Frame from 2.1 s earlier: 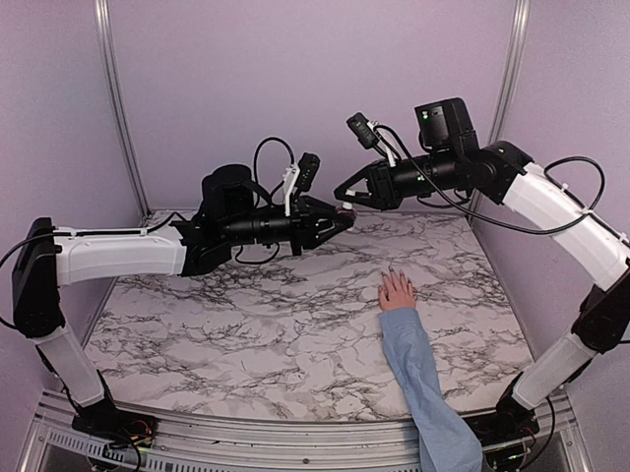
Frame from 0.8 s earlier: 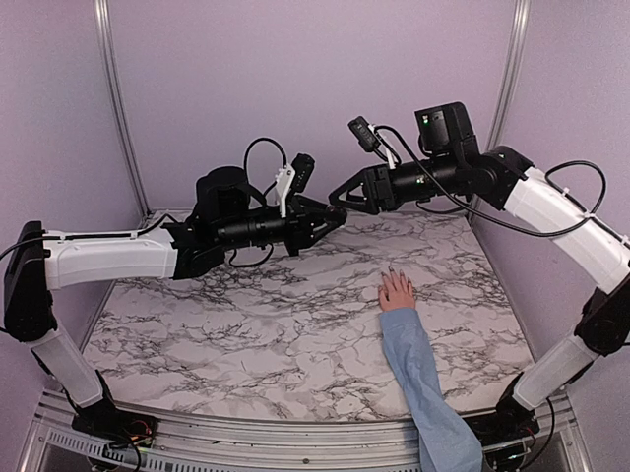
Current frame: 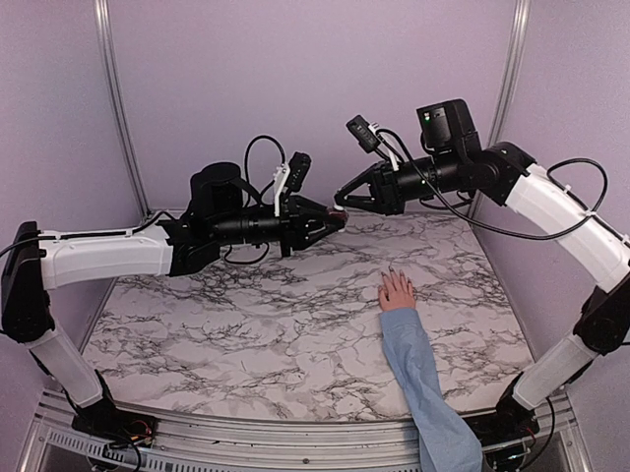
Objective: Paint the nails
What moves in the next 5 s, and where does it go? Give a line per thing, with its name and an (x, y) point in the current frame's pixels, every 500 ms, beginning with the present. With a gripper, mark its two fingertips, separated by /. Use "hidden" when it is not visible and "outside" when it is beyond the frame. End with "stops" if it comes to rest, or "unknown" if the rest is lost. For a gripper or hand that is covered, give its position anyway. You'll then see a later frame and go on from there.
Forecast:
red nail polish bottle: (337, 217) (336, 211) (336, 204) (334, 199) (331, 204) (334, 212) (335, 213) stops
white cap with brush: (340, 201) (339, 193) (338, 186) (337, 181) (337, 187) (340, 194) stops
robot's left gripper: (341, 219)/(343, 224) (347, 219)/(347, 224) (346, 213)/(348, 218) (335, 197)/(340, 202) (333, 203)/(339, 208) (335, 210)/(341, 215) (337, 212)/(343, 218) (338, 215)/(343, 220) (344, 214)/(346, 219) stops
robot's right gripper: (336, 200)/(338, 197) (342, 198)/(342, 194) (338, 198)/(346, 186) (339, 181)/(356, 182) (335, 183)/(352, 185) (334, 187)/(345, 188) (333, 193)/(337, 193) (331, 194)/(334, 193) (331, 189)/(333, 188) (332, 191)/(333, 189) (326, 192)/(335, 184)

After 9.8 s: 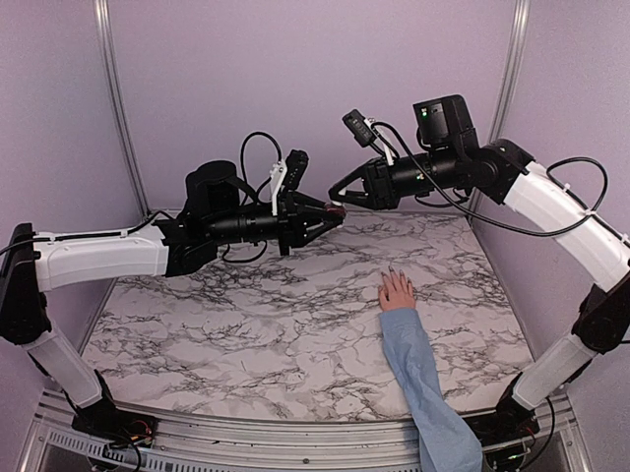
red nail polish bottle: (335, 213) (335, 213) (337, 212) (344, 210) (340, 206) (334, 198) (333, 198) (332, 197) (331, 198) (334, 194) (328, 193)
white cap with brush: (340, 197) (340, 197) (342, 196) (347, 193) (343, 187) (337, 179) (338, 180) (338, 179) (335, 179) (337, 173) (331, 172)
robot's left gripper: (338, 213)/(341, 219) (338, 214)/(341, 219) (339, 212)/(342, 217) (346, 210)/(349, 215) (346, 210)/(349, 215) (337, 197)/(342, 201) (334, 197)/(341, 201) (333, 197)/(340, 201) (333, 197)/(339, 201) (339, 197)/(340, 202) (340, 197)/(337, 202)
robot's right gripper: (331, 194)/(335, 191) (331, 195)/(333, 192) (332, 194)/(335, 191) (339, 191)/(341, 188) (336, 198)/(344, 184) (337, 173)/(357, 171) (331, 177)/(346, 177) (331, 179)/(338, 180) (332, 179)/(336, 179) (335, 174)/(337, 173) (335, 172)/(335, 169)

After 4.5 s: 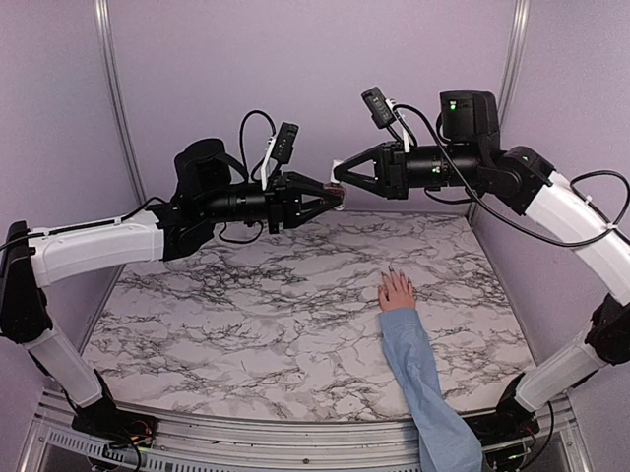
red nail polish bottle: (334, 194) (328, 193) (322, 193) (320, 198) (322, 199) (324, 199) stops
white cap with brush: (337, 172) (331, 172) (326, 173) (324, 180) (327, 181) (329, 181) stops
robot's left gripper: (340, 197)/(340, 201) (339, 197)/(337, 202) (331, 193)/(333, 198) (322, 198)/(327, 203) (326, 201)/(330, 206) stops
robot's right gripper: (335, 173)/(337, 172) (335, 172)/(335, 169) (332, 186)/(337, 171) (323, 180)/(340, 174) (323, 179)/(334, 175) (326, 178)/(334, 175) stops

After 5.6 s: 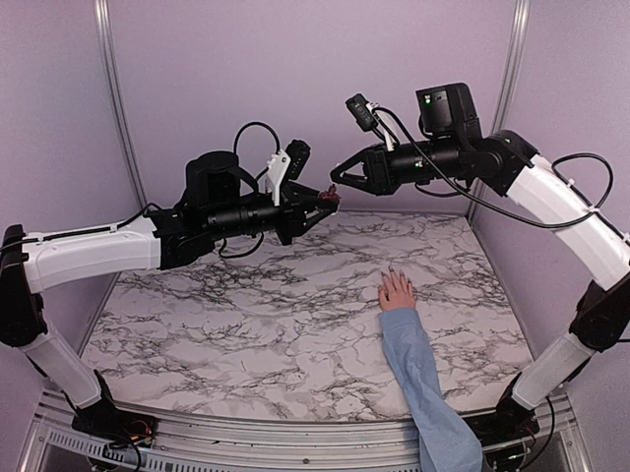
white cap with brush: (336, 177) (336, 177) (336, 176) (338, 175) (340, 173) (351, 170) (362, 164) (348, 171) (343, 175) stops
robot's right gripper: (333, 177)/(336, 175) (332, 177)/(335, 175) (335, 176)/(338, 174) (334, 174)/(337, 172) (337, 172)/(340, 171) (344, 170)/(348, 168) (360, 162)/(363, 161) (344, 169)/(345, 169) (342, 172)/(344, 172) (343, 174)/(345, 174) (337, 180)/(339, 179)

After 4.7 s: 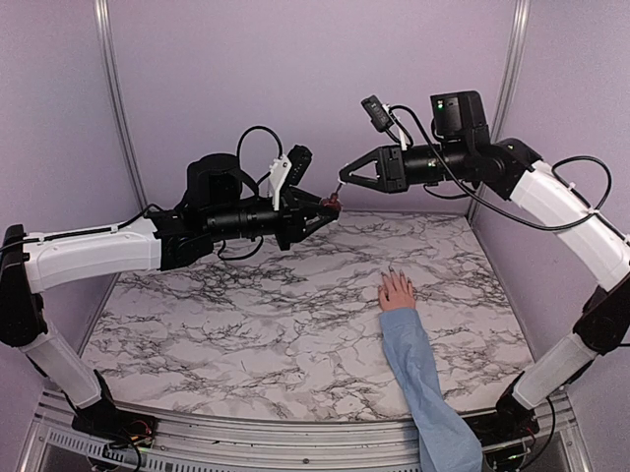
red nail polish bottle: (330, 206) (331, 207) (331, 207) (330, 207) (330, 207) (330, 207) (330, 207) (312, 202) (284, 190) (273, 173) (265, 176)
white cap with brush: (343, 177) (339, 180) (339, 181) (340, 183) (342, 182) (345, 180) (353, 173) (378, 187) (410, 216) (417, 233) (418, 238)
robot's left gripper: (332, 208)/(336, 213) (333, 209)/(337, 215) (333, 209)/(337, 214) (332, 210)/(336, 215) (332, 210)/(336, 215) (332, 210)/(336, 215) (332, 210)/(336, 215) (317, 205)/(322, 209) (285, 193)/(291, 194) (273, 176)/(279, 175) (264, 179)/(270, 178)
robot's right gripper: (341, 176)/(343, 175) (337, 180)/(339, 179) (338, 178)/(340, 177) (340, 181)/(342, 180) (341, 179)/(343, 178) (343, 180)/(346, 179) (347, 172)/(350, 171) (379, 171)/(382, 171) (406, 214)/(410, 214) (414, 233)/(418, 233) (416, 239)/(420, 240)

